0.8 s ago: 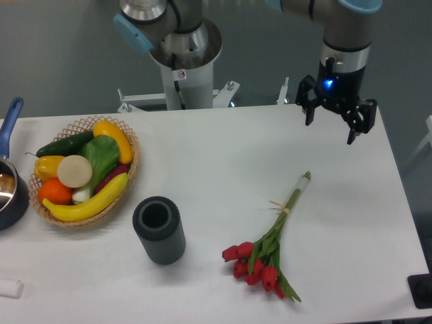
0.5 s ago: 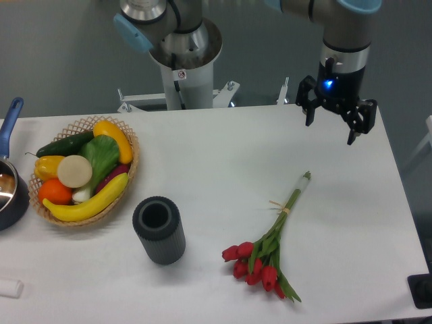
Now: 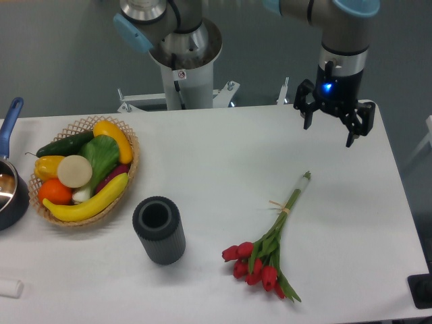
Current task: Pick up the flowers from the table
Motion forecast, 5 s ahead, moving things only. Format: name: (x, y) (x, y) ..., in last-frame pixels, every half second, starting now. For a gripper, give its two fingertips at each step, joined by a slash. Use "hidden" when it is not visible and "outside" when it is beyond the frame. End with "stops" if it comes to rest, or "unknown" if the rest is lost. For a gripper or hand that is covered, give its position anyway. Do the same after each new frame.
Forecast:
gripper: (347, 143)/(309, 127) (337, 163)/(297, 149) (326, 199)/(286, 187) (314, 219)/(277, 206) (296, 229)/(262, 213) (291, 235)/(258, 219) (290, 236)/(257, 220) (286, 238)/(254, 222) (279, 236)/(259, 226) (275, 233)/(264, 228) (276, 230)/(267, 226)

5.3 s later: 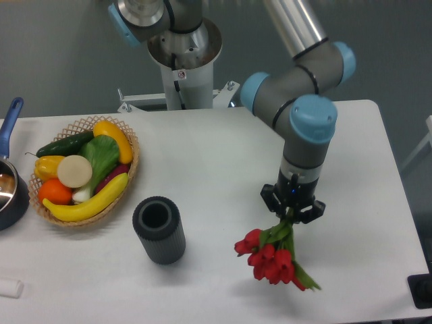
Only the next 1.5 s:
bouquet of red tulips: (281, 236) (311, 221) (340, 187) (343, 178)
gripper: (291, 226)/(281, 222) (318, 216)/(305, 213) (334, 196)/(320, 192) (335, 193)/(321, 189)

